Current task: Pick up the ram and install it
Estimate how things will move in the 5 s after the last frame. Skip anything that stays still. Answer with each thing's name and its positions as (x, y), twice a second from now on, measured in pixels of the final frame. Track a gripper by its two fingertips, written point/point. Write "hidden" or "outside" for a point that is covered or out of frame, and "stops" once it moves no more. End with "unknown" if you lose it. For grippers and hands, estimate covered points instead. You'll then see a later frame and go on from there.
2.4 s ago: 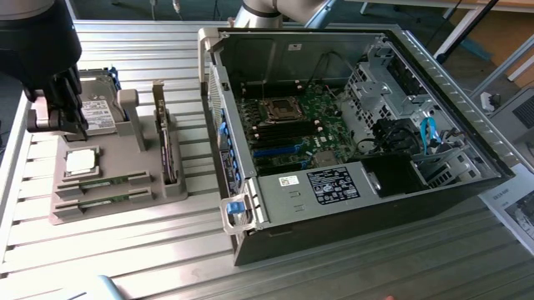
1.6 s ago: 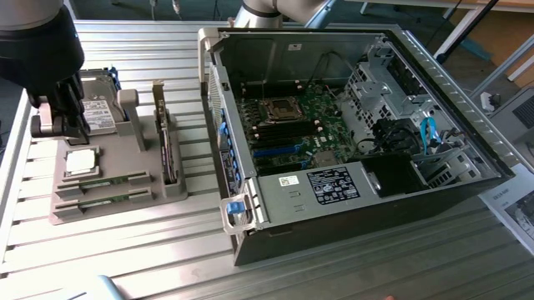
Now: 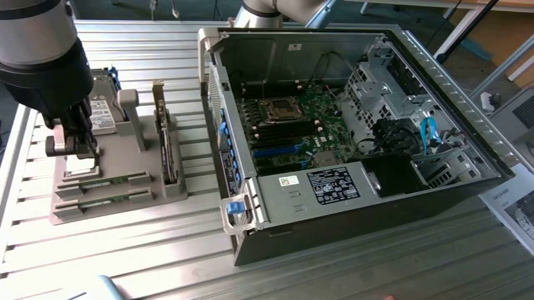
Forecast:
black robot gripper: (87, 158)/(88, 146) (89, 161)/(90, 149) (89, 163)/(91, 150) (88, 168)/(90, 155) (88, 174)/(89, 161) (89, 180)/(90, 167) (90, 187)/(91, 173) (91, 193)/(92, 179) (92, 198)/(94, 184) (94, 202)/(96, 188) (97, 202)/(98, 188)

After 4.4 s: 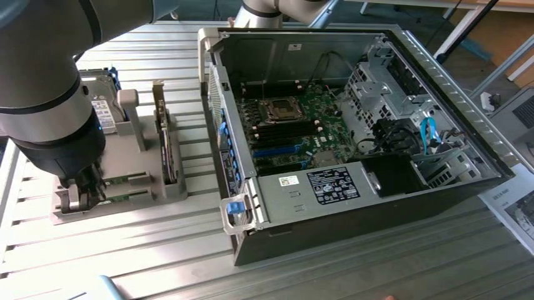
black robot gripper: (93, 202)/(95, 187) (96, 202)/(98, 188) (99, 202)/(100, 188) (101, 202)/(102, 189) (104, 202)/(105, 189) (105, 203)/(106, 189) stops

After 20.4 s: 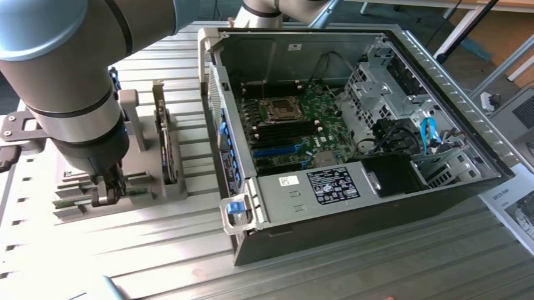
green RAM stick: (101, 198) (96, 192) (93, 187) (91, 184) (88, 181) (83, 175) (77, 166) (68, 156) (62, 149) (59, 142) (57, 137)
black robot gripper: (114, 196)/(114, 193) (110, 189)/(110, 186) (107, 185)/(107, 181) (105, 182)/(105, 178) (103, 178)/(103, 175) (99, 172)/(99, 169) (95, 164)/(95, 160) (89, 153)/(89, 150) (85, 145)/(85, 142) (82, 139)/(82, 135) (79, 133)/(79, 130)

